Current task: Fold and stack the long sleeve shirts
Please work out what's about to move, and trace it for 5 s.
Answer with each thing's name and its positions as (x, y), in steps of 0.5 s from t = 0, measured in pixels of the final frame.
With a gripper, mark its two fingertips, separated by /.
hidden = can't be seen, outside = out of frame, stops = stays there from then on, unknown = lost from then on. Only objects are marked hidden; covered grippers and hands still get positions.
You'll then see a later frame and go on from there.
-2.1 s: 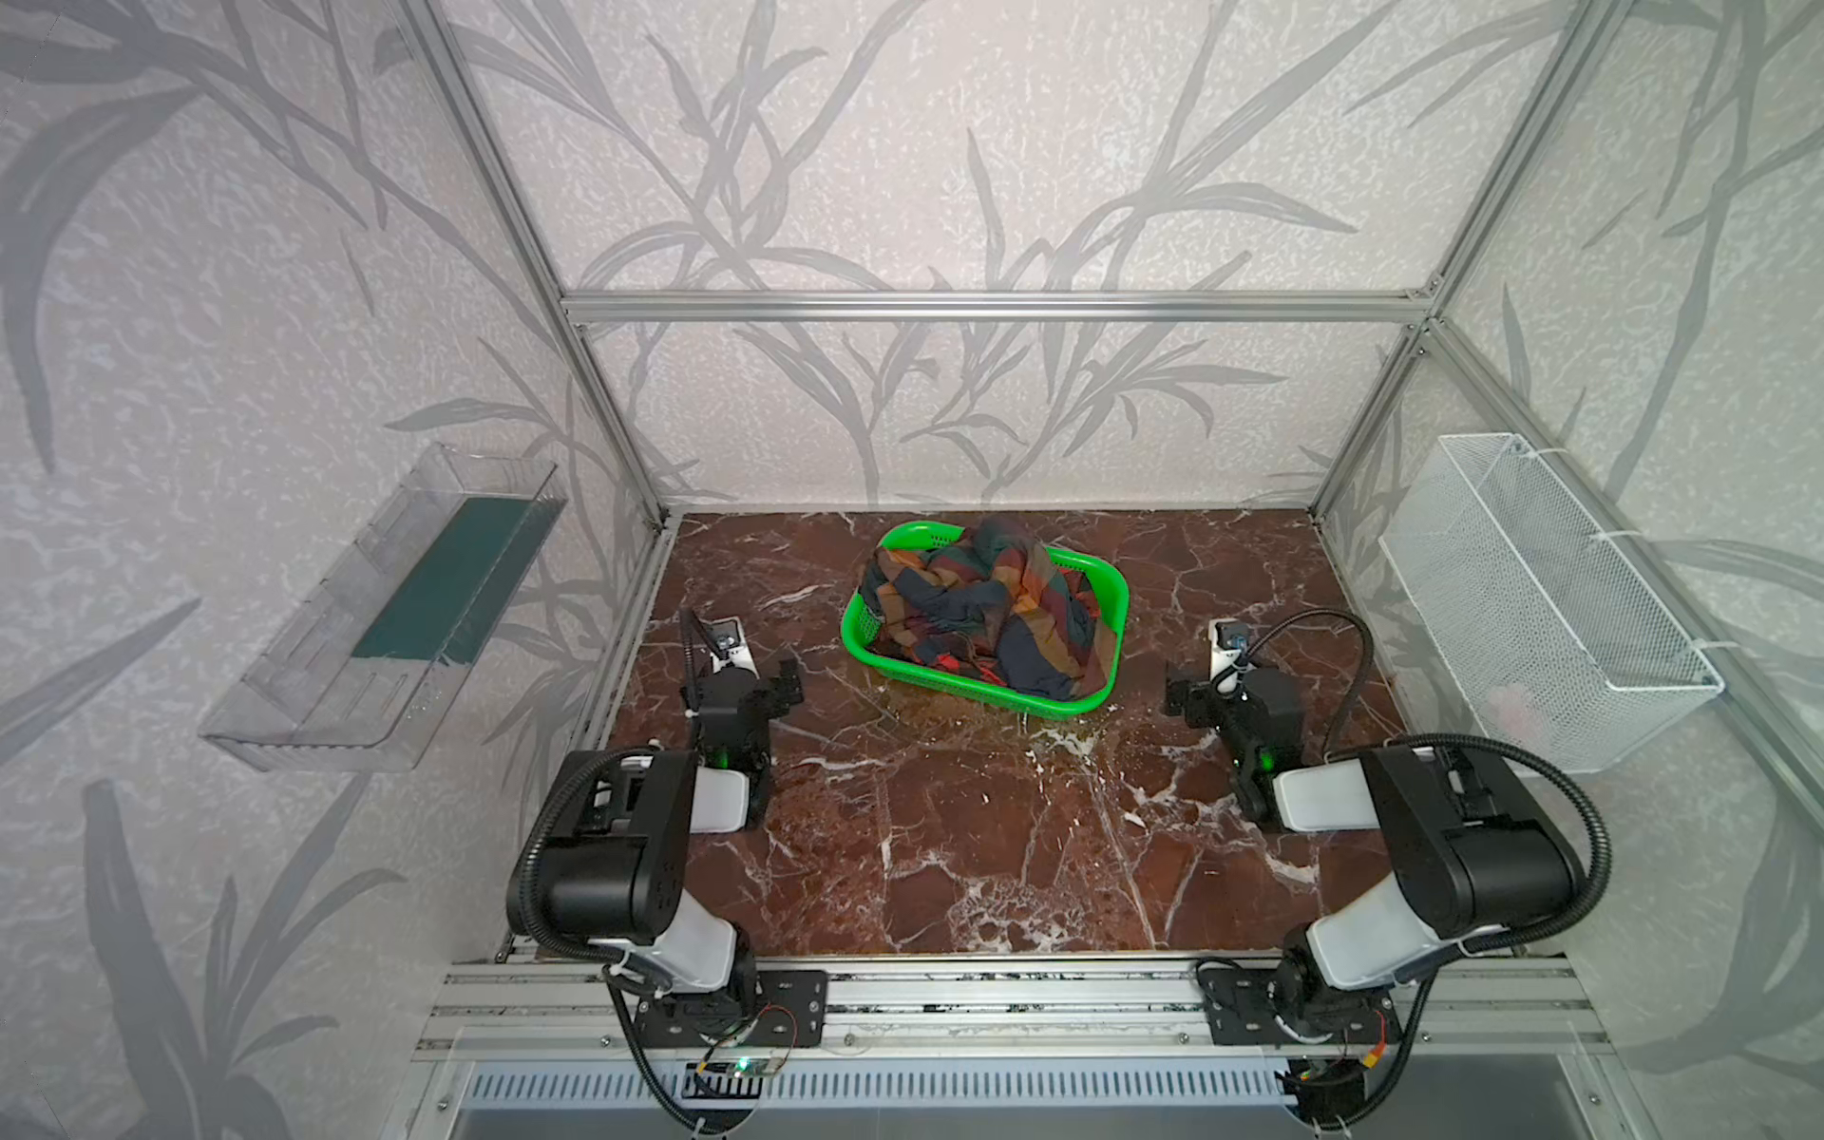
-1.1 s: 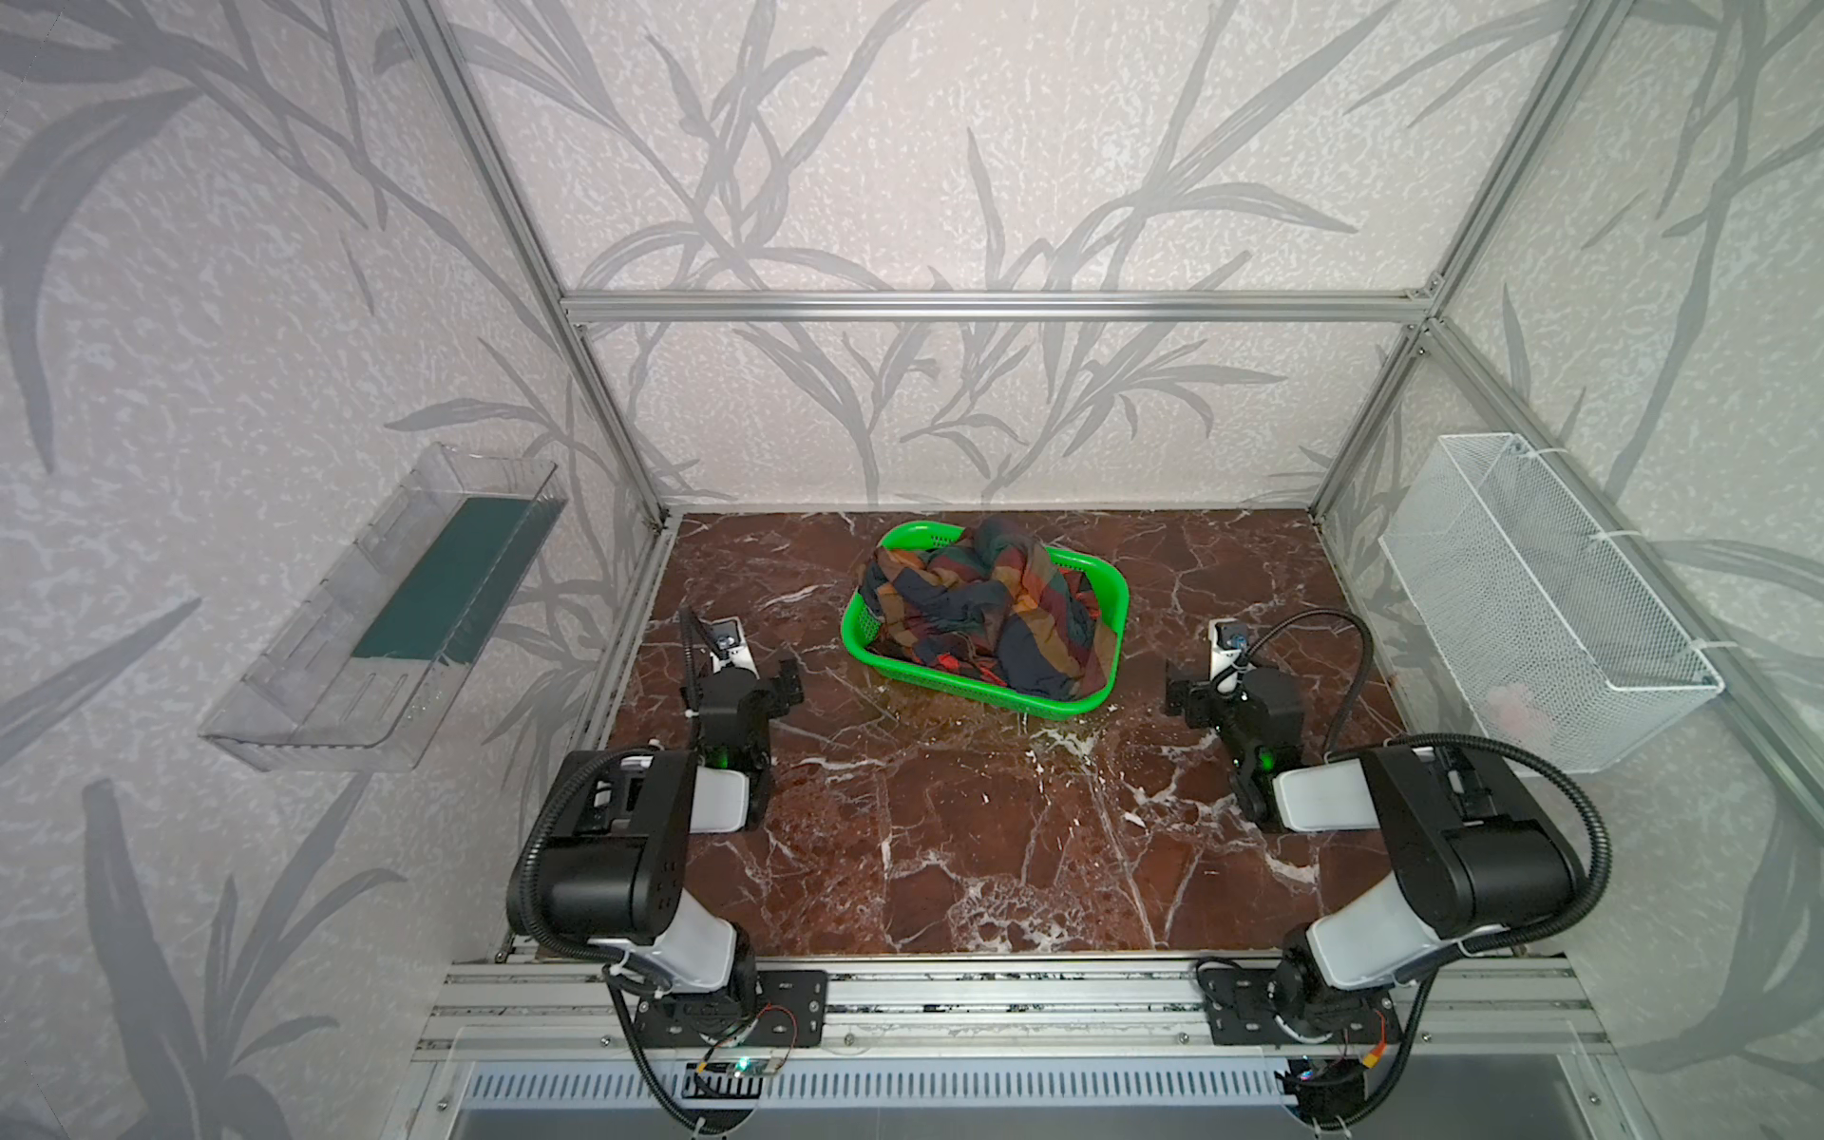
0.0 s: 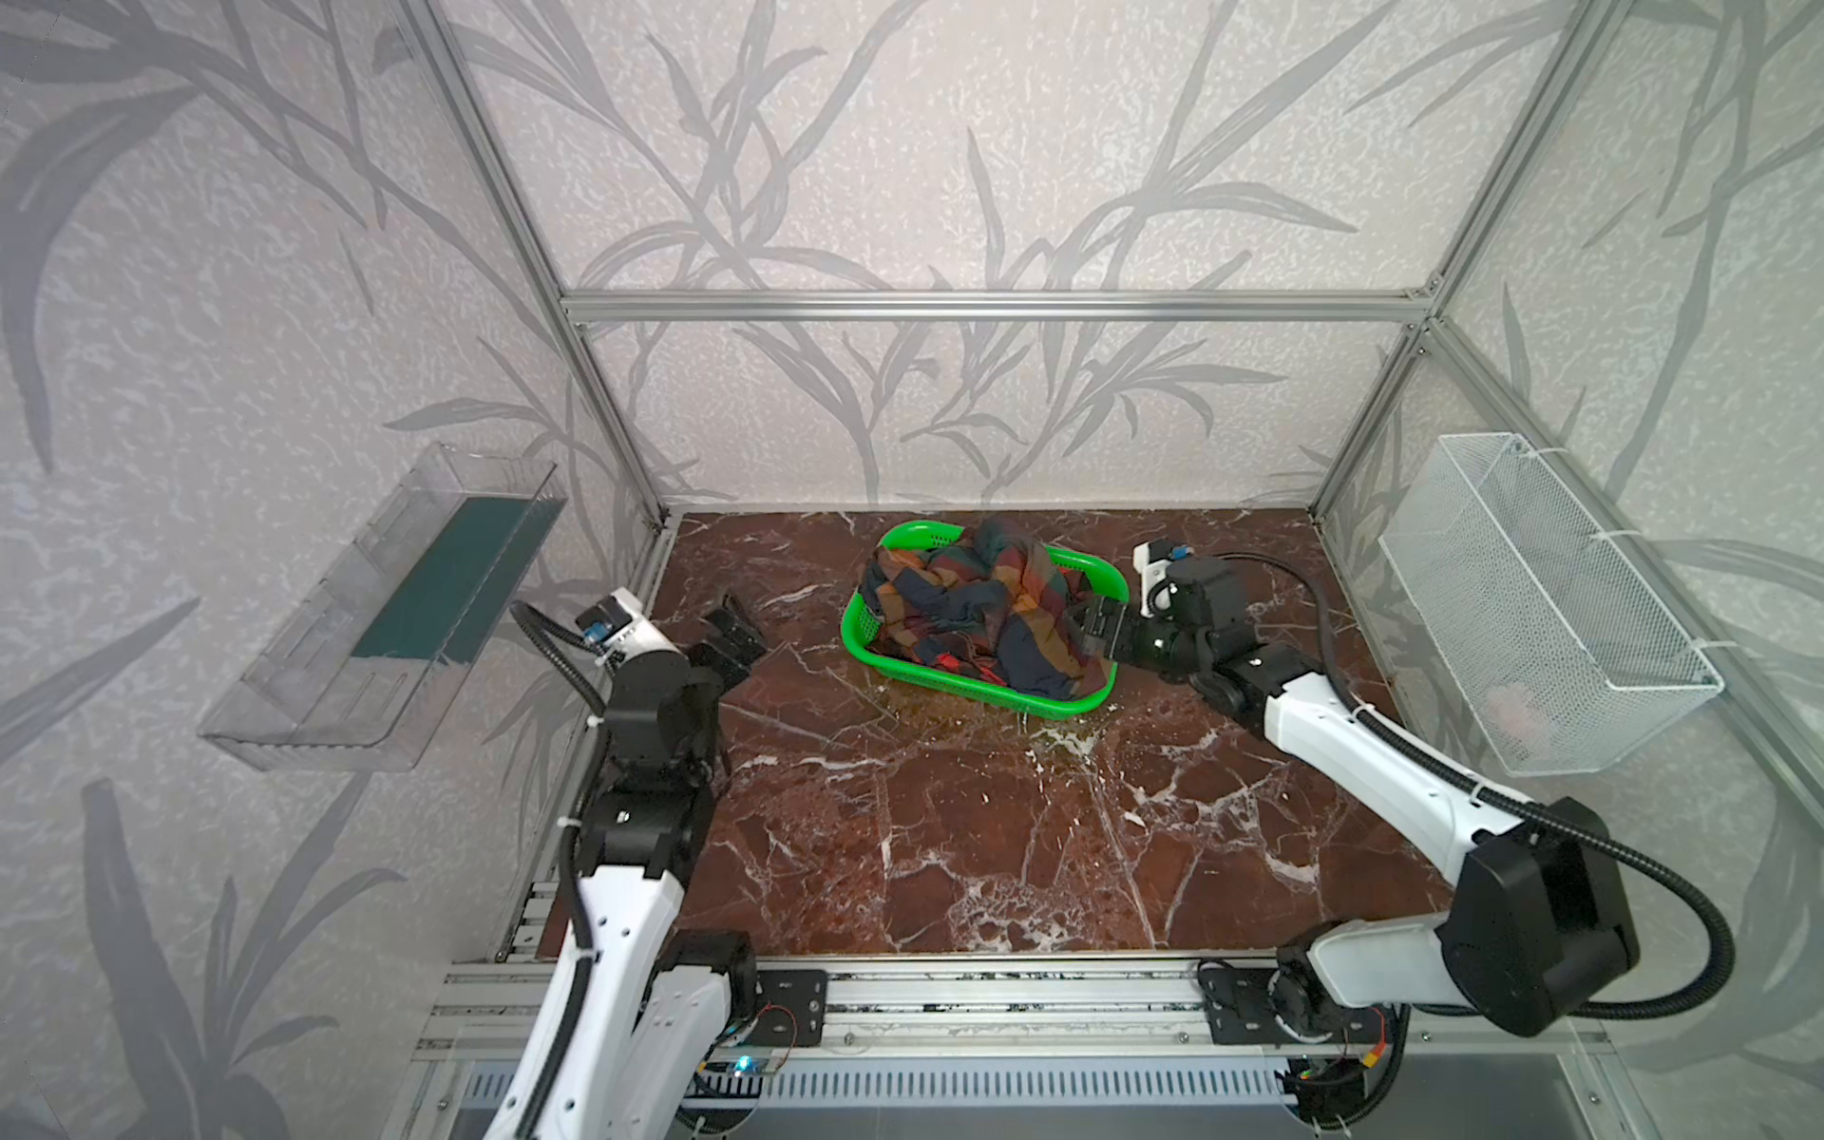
multicolor plaid shirt: (983, 607) (983, 607) (983, 607) (982, 606) (980, 604) (977, 601) (973, 581) (955, 573) (940, 583) (935, 595) (880, 585)
left gripper: (633, 604)/(730, 593) (653, 641)/(744, 633) (659, 645)/(750, 637) (664, 649)/(756, 641) (670, 653)/(761, 644) (676, 653)/(767, 644) (721, 637)/(805, 630) (832, 632)/(917, 661) (907, 631)/(980, 676) (941, 625)/(988, 657) (839, 624)/(858, 641)
right gripper: (1077, 624)/(1100, 587) (1080, 670)/(1100, 630) (1082, 666)/(1098, 626) (1072, 668)/(1084, 627) (1054, 675)/(1063, 633) (1045, 637)/(1051, 616) (1052, 560)/(1056, 543) (1013, 530)/(1016, 512) (974, 546)/(978, 530) (959, 569)/(964, 554) (1053, 575)/(1069, 539)

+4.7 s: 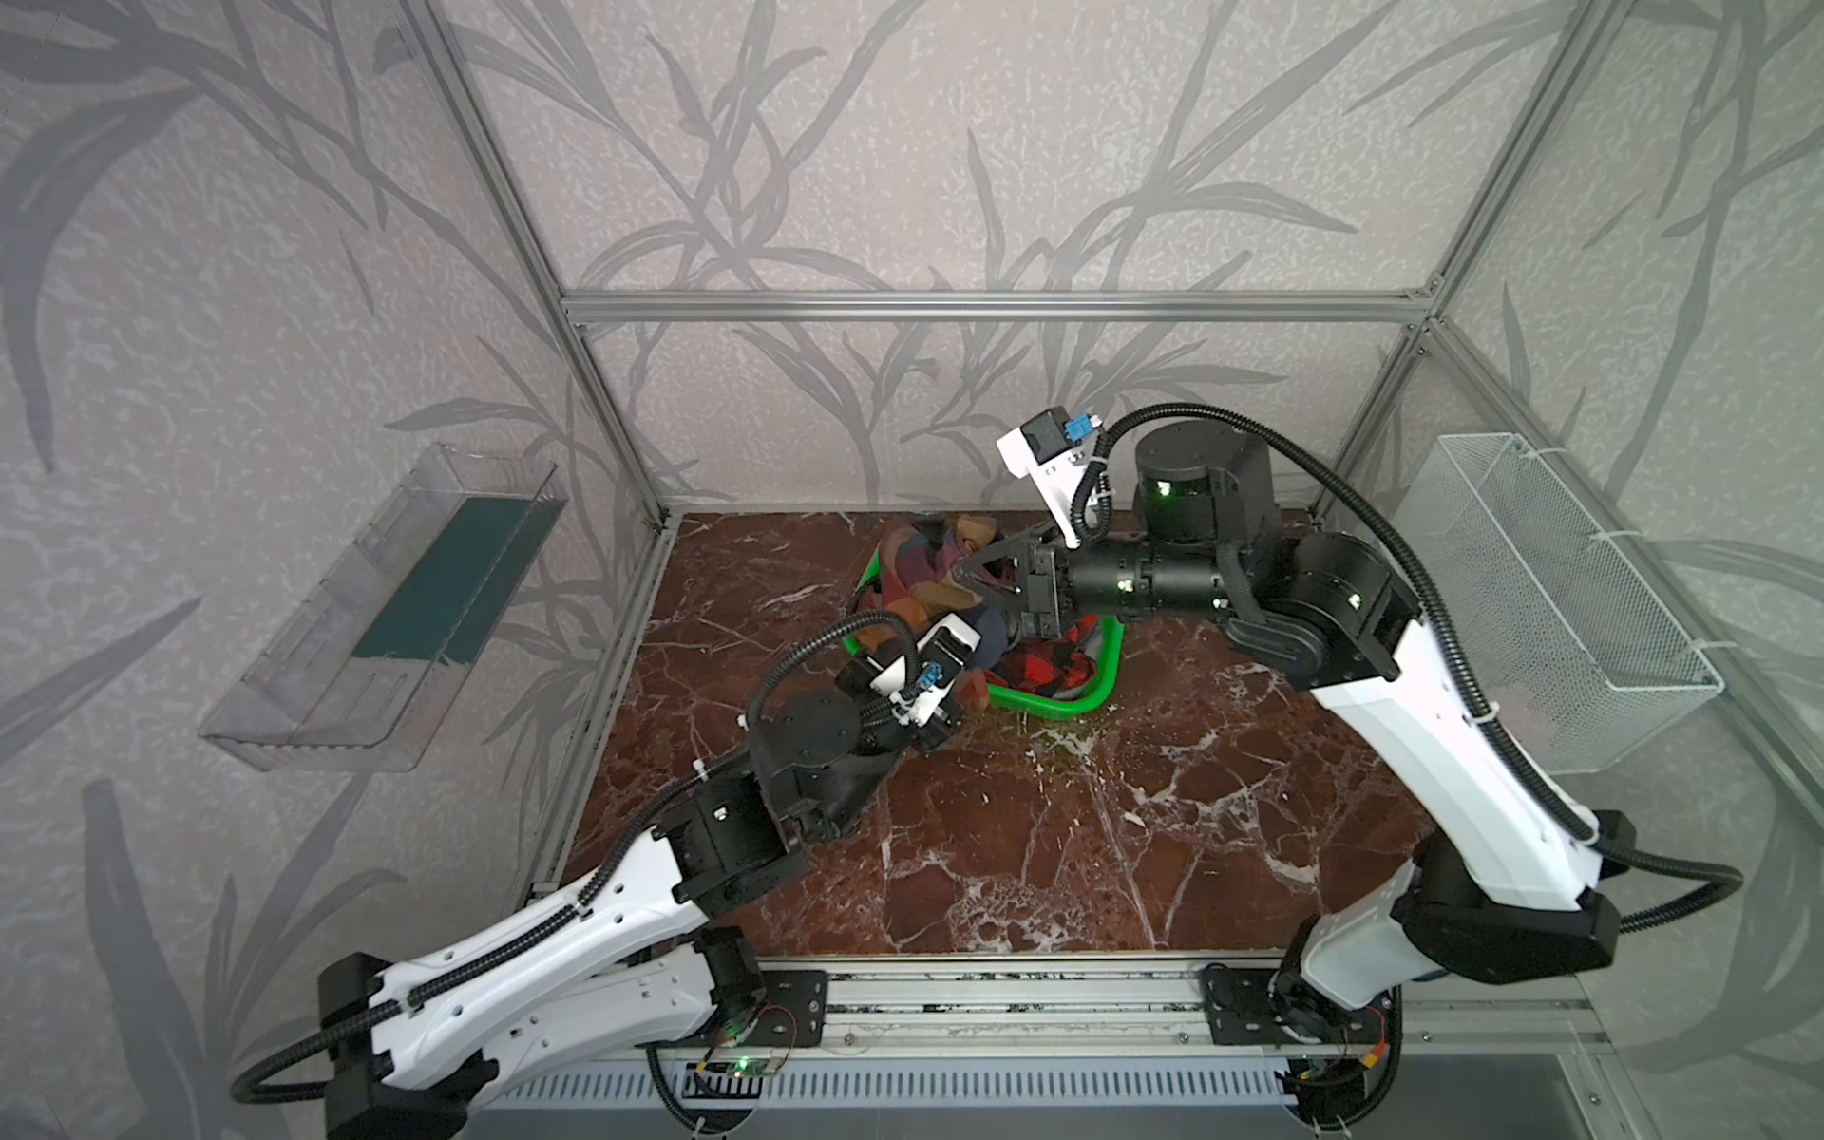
multicolor plaid shirt: (935, 598) (844, 576) (564, 712) (704, 668) (824, 637) (868, 659) (892, 674) (896, 681) (898, 684) (906, 690) (918, 703)
green plastic basket: (986, 618) (986, 618) (986, 618) (1034, 620) (1102, 623) (1254, 630) (1317, 619) (1307, 596) stops
red and black checked shirt: (986, 621) (986, 621) (986, 621) (1035, 620) (1104, 620) (1251, 627) (1311, 615) (1301, 591) stops
left gripper: (952, 627)/(975, 644) (764, 621)/(781, 638) (542, 590)/(553, 613) (646, 599)/(656, 621) (741, 609)/(750, 628) (799, 617)/(808, 635) (844, 620)/(852, 637) (870, 618)/(879, 636) (884, 618)/(892, 636) (906, 607)/(915, 624) (937, 605)/(946, 622)
right gripper: (952, 579)/(972, 547) (1120, 573)/(1134, 533) (1106, 627)/(1120, 604) (1139, 655)/(1152, 637) (1186, 684)/(1198, 672) (1285, 715)/(1300, 709) (1335, 709)/(1352, 707) (1340, 678)/(1357, 675) (1340, 661)/(1357, 658) (1328, 670)/(1368, 664) (1285, 676)/(1337, 662)

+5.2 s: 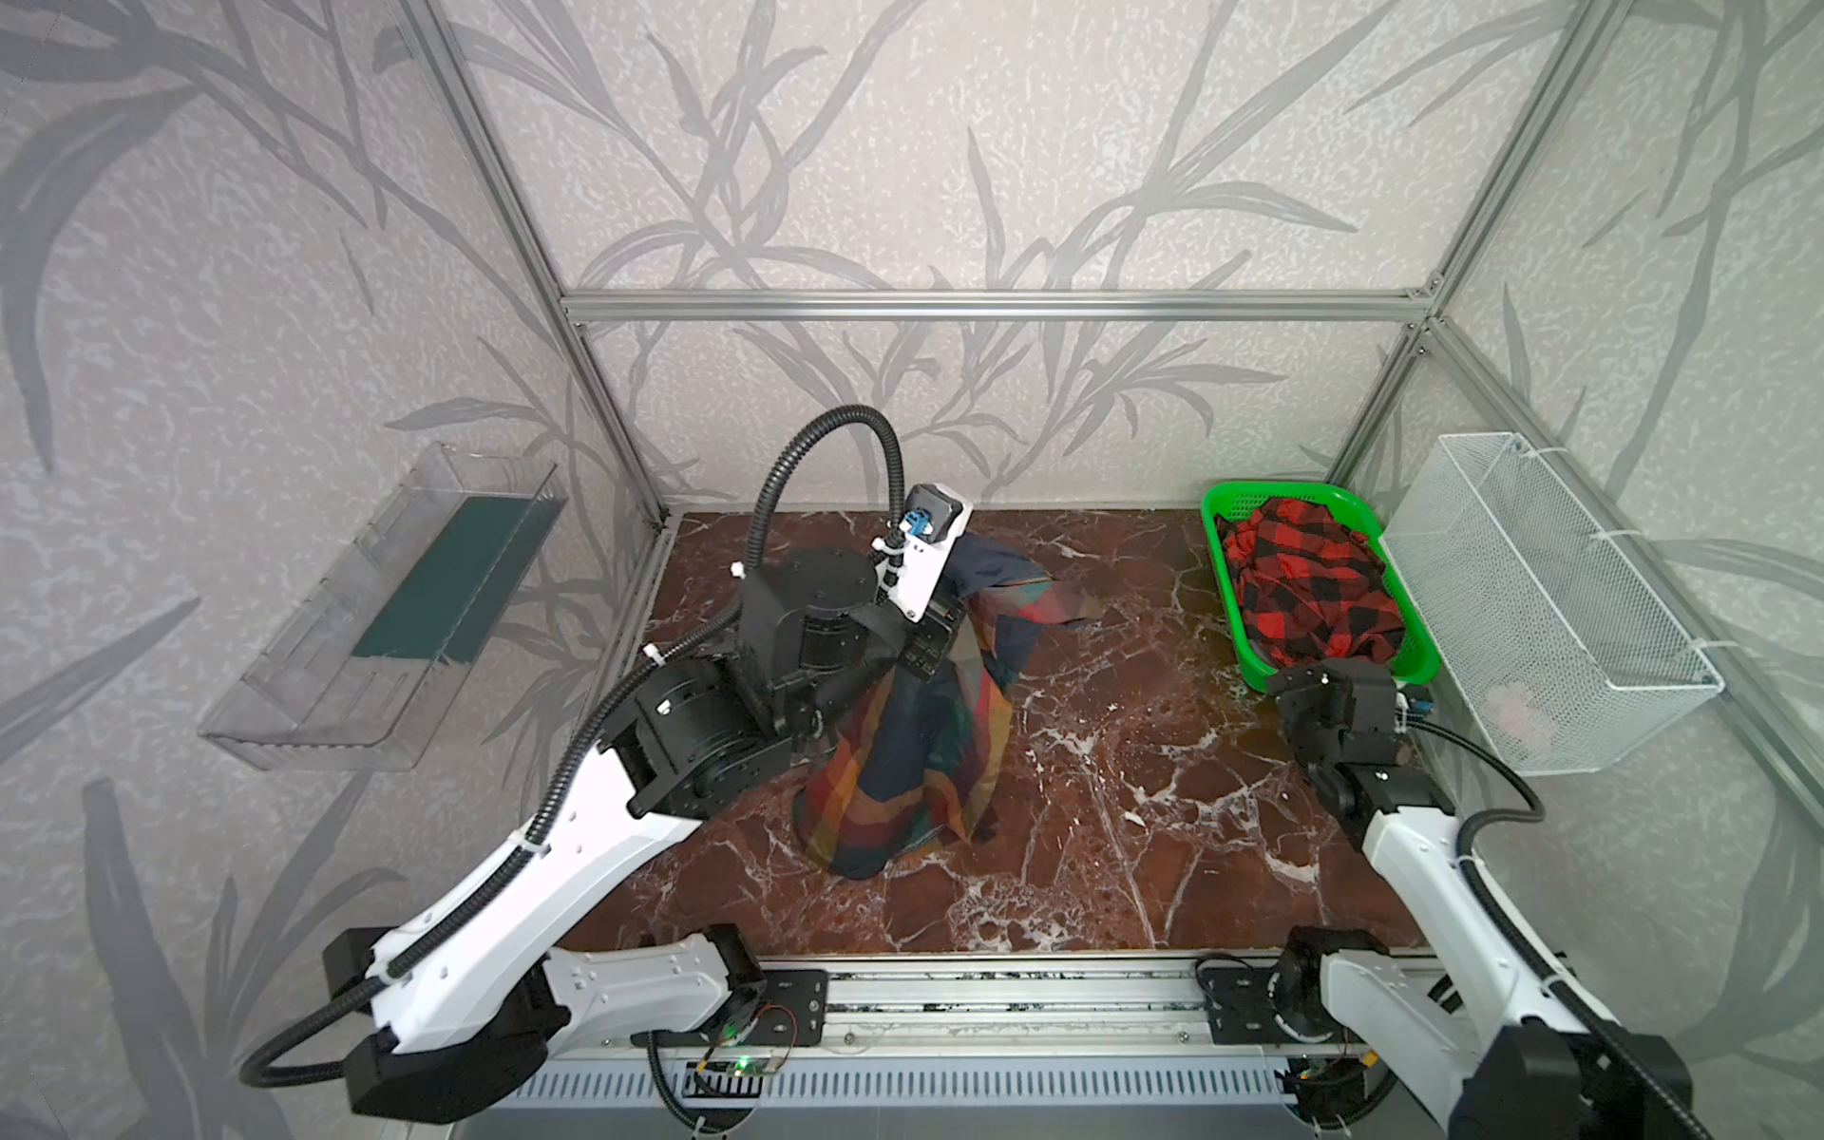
multicolor plaid shirt: (923, 710) (935, 726) (935, 749) (942, 732) (956, 689) (962, 679) (1005, 673) (1031, 731) (1037, 757) (1040, 778) (1040, 784)
left gripper: (952, 604)/(961, 621) (979, 603)/(984, 620) (999, 625)/(1001, 642) (1015, 595)/(1018, 612) (1013, 548)/(1016, 565) (992, 528)/(995, 545) (990, 490)/(992, 507) (1037, 515)/(1035, 532) (1055, 636)/(1045, 663) (1070, 772)/(1051, 810) (1093, 790)/(1059, 838)
right gripper: (1265, 678)/(1322, 661) (1133, 658)/(1162, 695) (1072, 661)/(1102, 696) (1027, 745)/(1050, 784) (1007, 782)/(1024, 808) (1037, 733)/(1045, 747) (1098, 670)/(1106, 685) (1075, 745)/(1081, 762) (1074, 719)/(1080, 736) (1077, 678)/(1083, 695) (1081, 672)/(1086, 690)

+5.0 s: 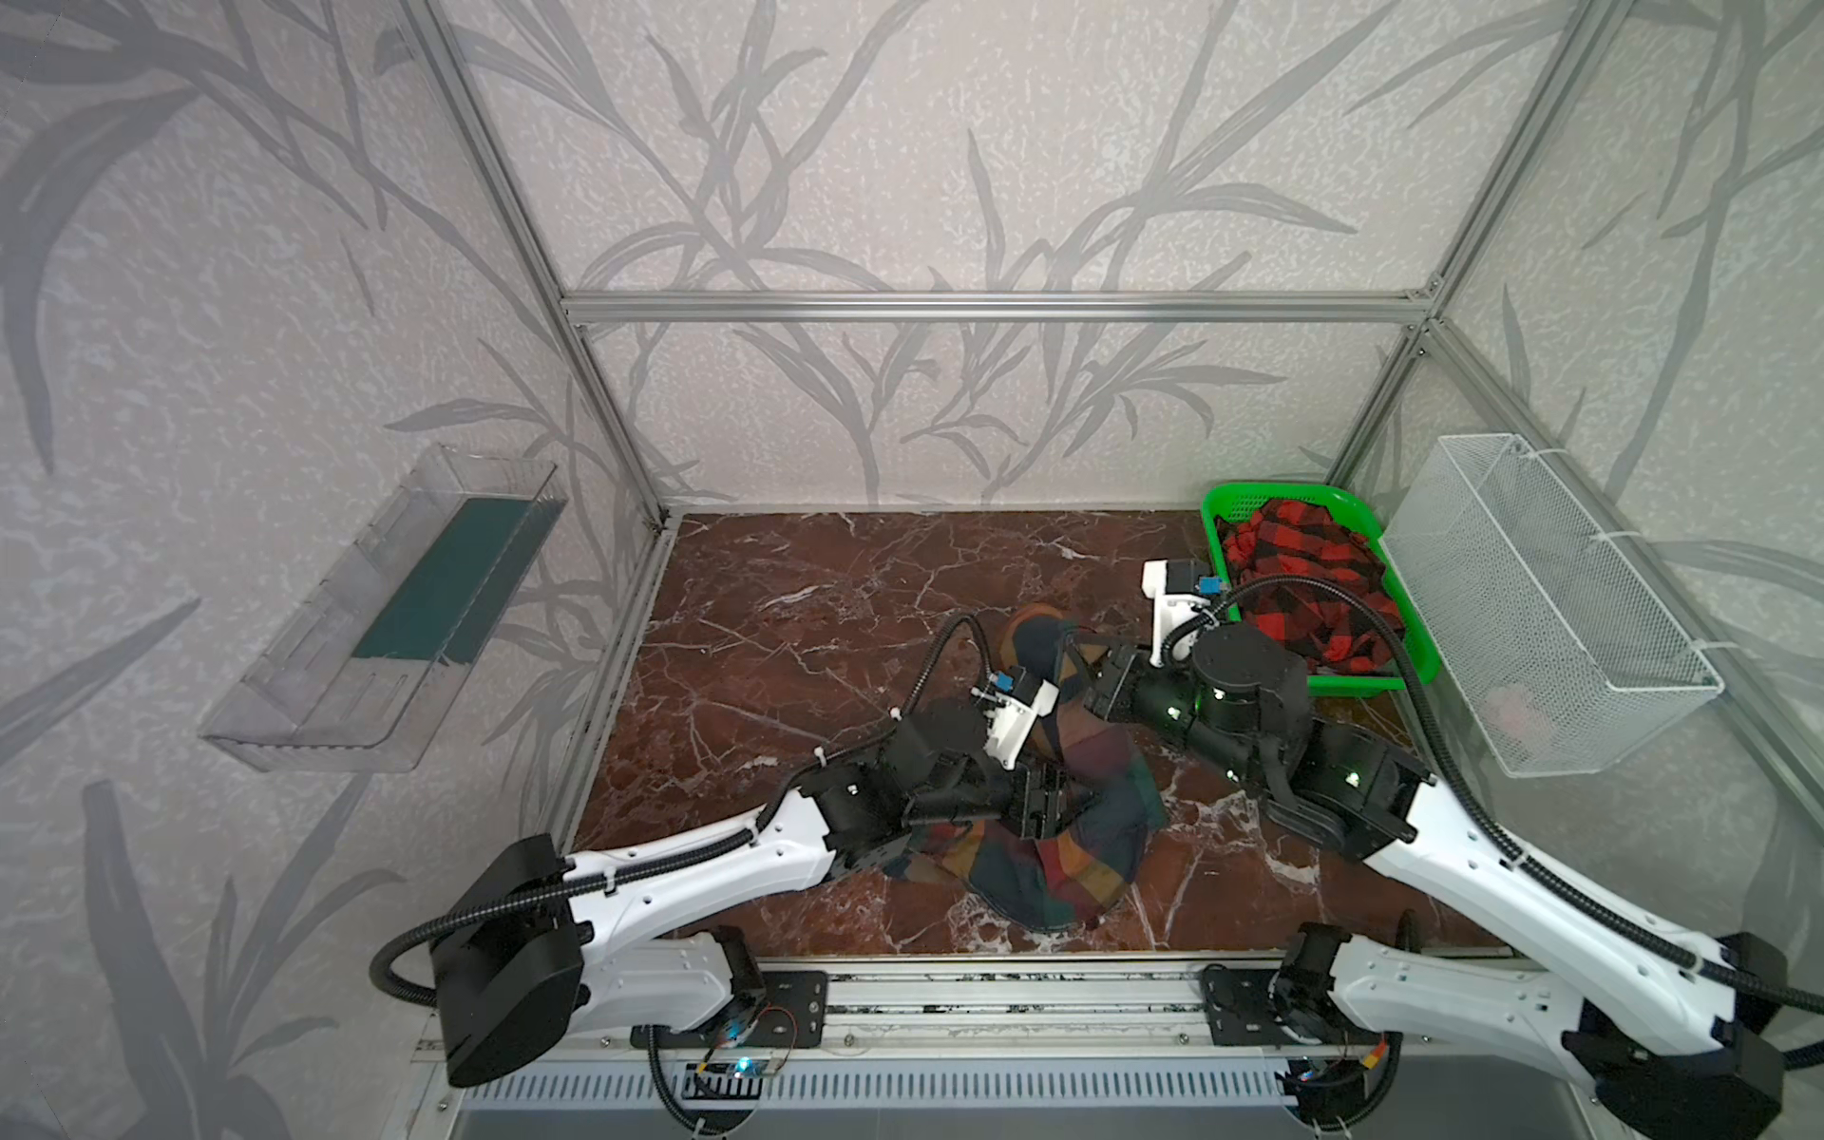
multicolor plaid shirt: (1040, 784) (1043, 781) (1043, 781) (1045, 781) (1046, 781) (1025, 774) stops
left gripper: (1094, 789)/(1060, 838) (1080, 801)/(1046, 846) (1091, 807)/(1066, 852) (1101, 809)/(1082, 841) (1096, 814)/(1086, 831) (979, 737)/(968, 772) (862, 667)/(848, 721) (872, 736)/(852, 777) (943, 857)/(891, 900) (969, 827)/(913, 841) (993, 834)/(938, 838)
right gripper: (1080, 673)/(1086, 690) (1086, 670)/(1091, 687) (1086, 673)/(1091, 690) (1084, 677)/(1089, 694) (1085, 678)/(1091, 695) (1086, 681)/(1091, 698) (1088, 687)/(1094, 705) (1097, 703)/(1103, 720) stops

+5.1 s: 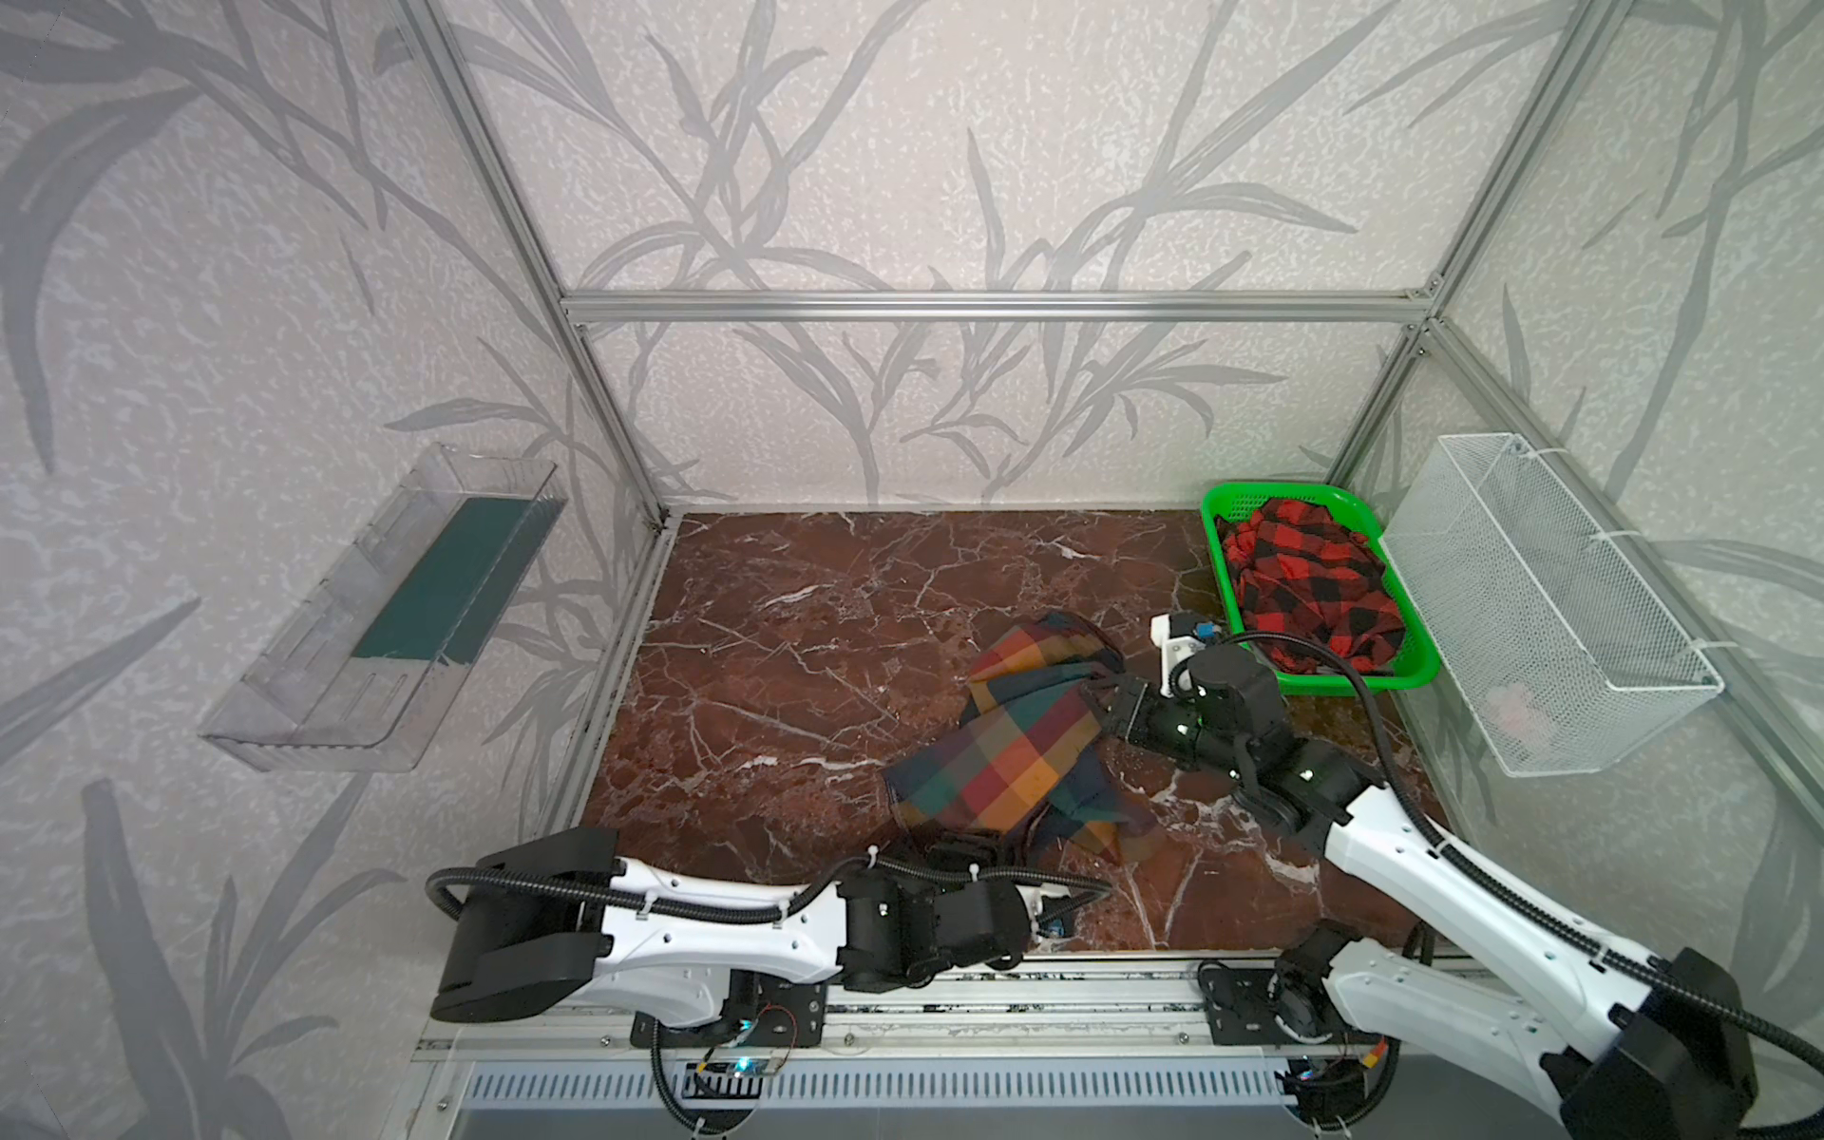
multicolor plaid shirt: (1017, 761) (1017, 746) (1019, 715) (1020, 718) (1010, 715) (983, 699) (972, 692) (950, 678) (935, 655) stops
left gripper: (998, 838)/(943, 841) (1004, 816)/(899, 834) (984, 779)/(906, 789) (955, 740)/(924, 747) (928, 689)/(914, 695) (910, 630)/(898, 636) (899, 605)/(887, 611) (889, 556)/(878, 562) (893, 511)/(881, 520) stops
right gripper: (1103, 701)/(1109, 718) (1100, 700)/(1107, 718) (1086, 691)/(1097, 715) (1092, 697)/(1101, 727) (1095, 726)/(1101, 764) (1083, 774)/(1091, 814) (1061, 791)/(1074, 829) (1069, 739)/(1083, 783) (1025, 739)/(1046, 779) (950, 808)/(972, 838) (980, 776)/(993, 800)

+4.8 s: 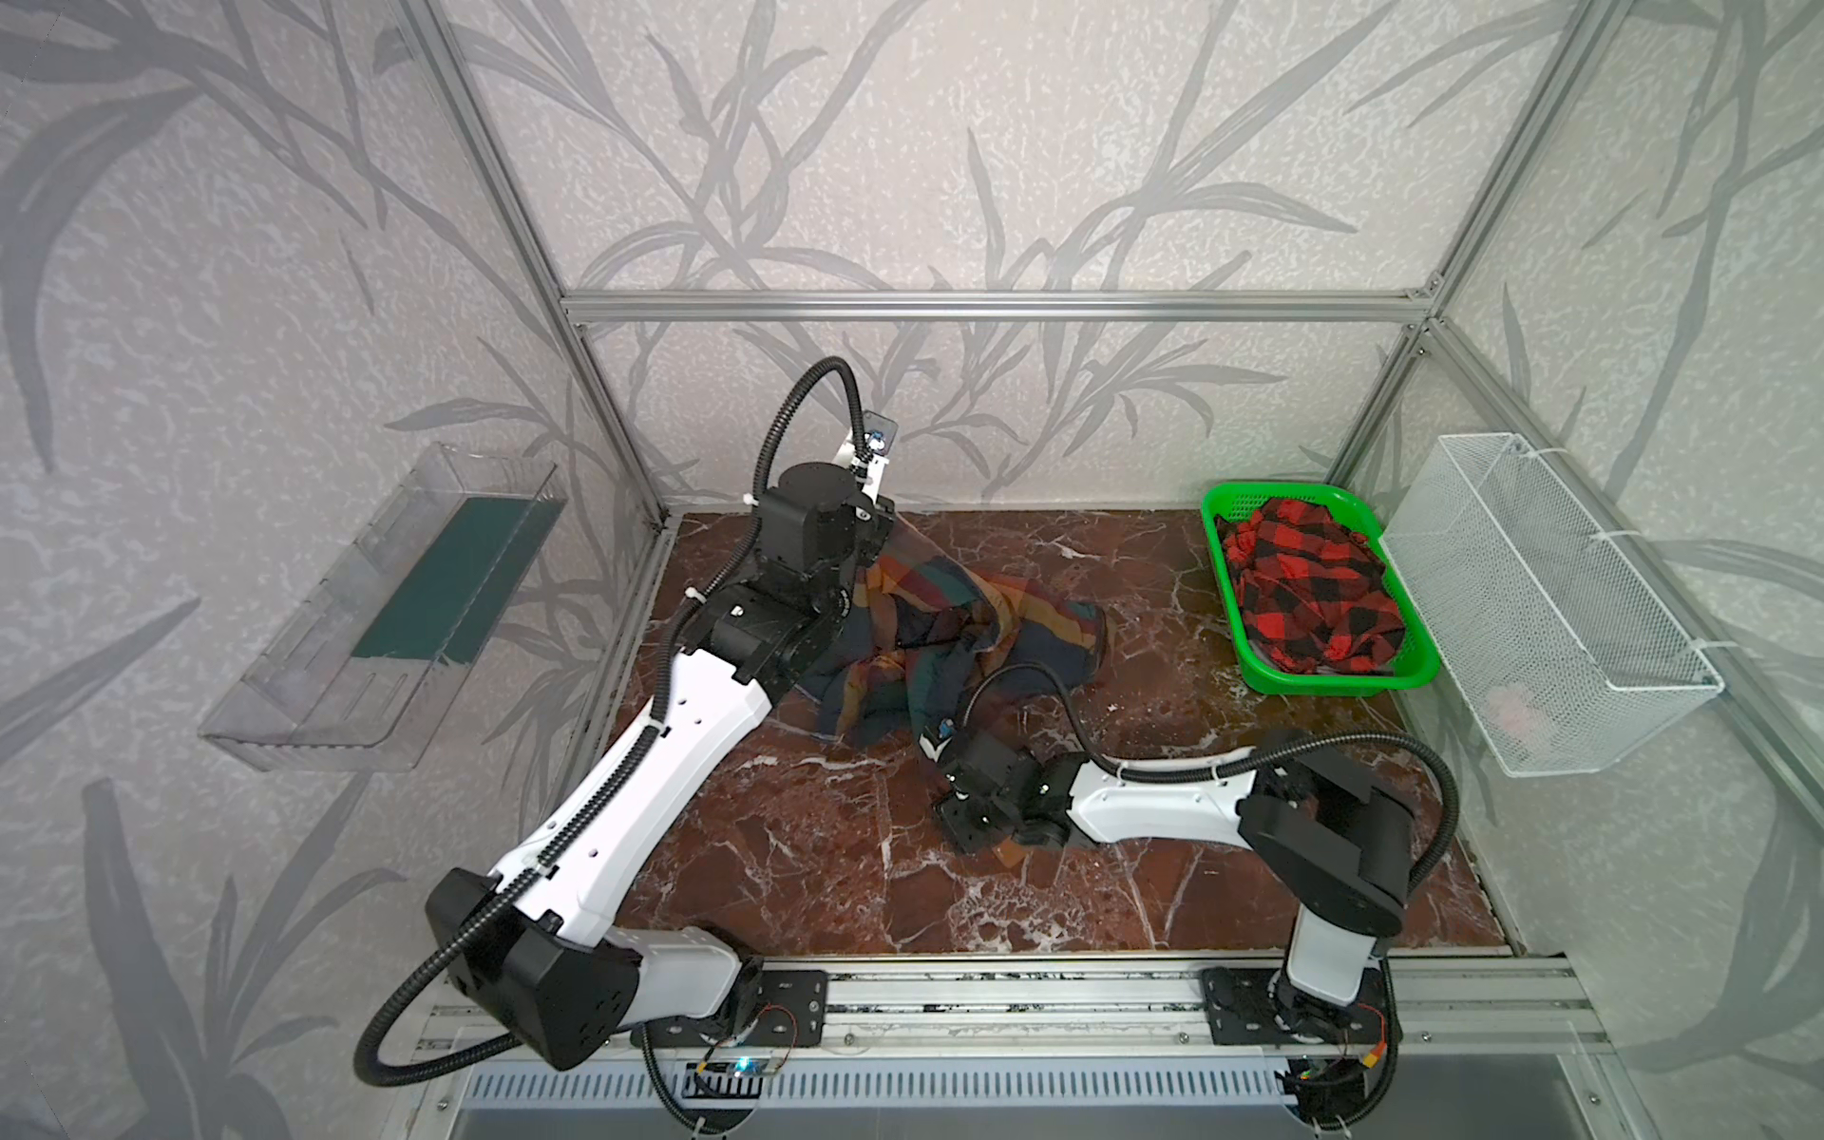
multicolor plaid shirt: (929, 653) (928, 643) (926, 633) (1000, 567) (1020, 541) (1049, 695) (1015, 732) (1004, 769) (1000, 784) (1000, 784) (995, 798)
left gripper: (889, 519)/(878, 527) (893, 506)/(882, 514) (898, 493)/(886, 502) (958, 365)/(946, 373) (1026, 339)/(1017, 356) (898, 673)/(906, 690) (892, 804)/(903, 824) (882, 755)/(912, 787) (847, 717)/(889, 739) (860, 709)/(874, 751) (863, 704)/(866, 755)
right gripper: (940, 812)/(955, 838) (1040, 722)/(1050, 744) (1140, 633)/(1146, 650) (1271, 396)/(1274, 416) (1231, 433)/(1234, 453) (1294, 653)/(1300, 673) (1254, 781)/(1257, 812) (1179, 685)/(1186, 727) (1069, 588)/(1085, 628) (1040, 611)/(1055, 633) (1035, 647)/(1049, 661)

